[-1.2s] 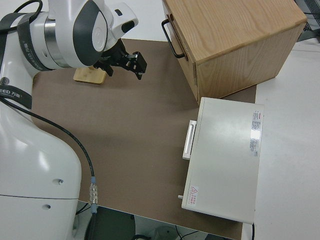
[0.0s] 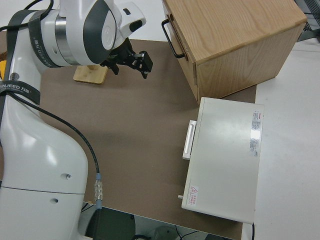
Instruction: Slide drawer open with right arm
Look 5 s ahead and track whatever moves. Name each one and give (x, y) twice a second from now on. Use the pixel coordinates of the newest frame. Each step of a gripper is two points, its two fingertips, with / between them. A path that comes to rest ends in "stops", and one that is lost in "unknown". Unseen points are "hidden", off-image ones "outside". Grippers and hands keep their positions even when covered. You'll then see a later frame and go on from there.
wooden drawer with black handle: (212, 33) (212, 33) (212, 33) (212, 33) (212, 33) (212, 33) (212, 33) (212, 33) (206, 35) (197, 39) (183, 45)
small green packet: hidden hidden hidden hidden hidden hidden hidden hidden hidden (177, 55) (166, 59)
robot's right gripper: (146, 76)/(119, 73) (155, 72)/(129, 72) (150, 56)/(133, 68) (151, 39)/(143, 58) (149, 32)/(149, 52) (158, 28)/(161, 48) (168, 26)/(172, 45) (173, 30)/(175, 40) (174, 35)/(175, 39) (163, 40)/(164, 44) (141, 48)/(142, 52)

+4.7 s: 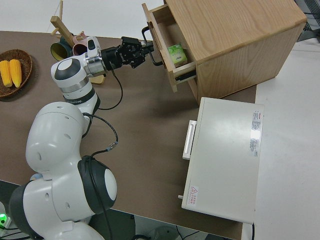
wooden drawer with black handle: (193, 41) (174, 48) (157, 55) (153, 57) (150, 58) (147, 59) stops
small green packet: (177, 55) (157, 63) (139, 70) (135, 72) (132, 74) (130, 76) stops
robot's right gripper: (152, 44)/(153, 48) (131, 52)/(132, 56) (111, 60)/(113, 64) (104, 62)/(106, 66) (103, 63)/(105, 67) (86, 60)/(94, 72) (81, 60)/(91, 75) (76, 80)/(75, 90) (76, 82)/(64, 87) (94, 73)/(74, 71) (127, 63)/(101, 60)

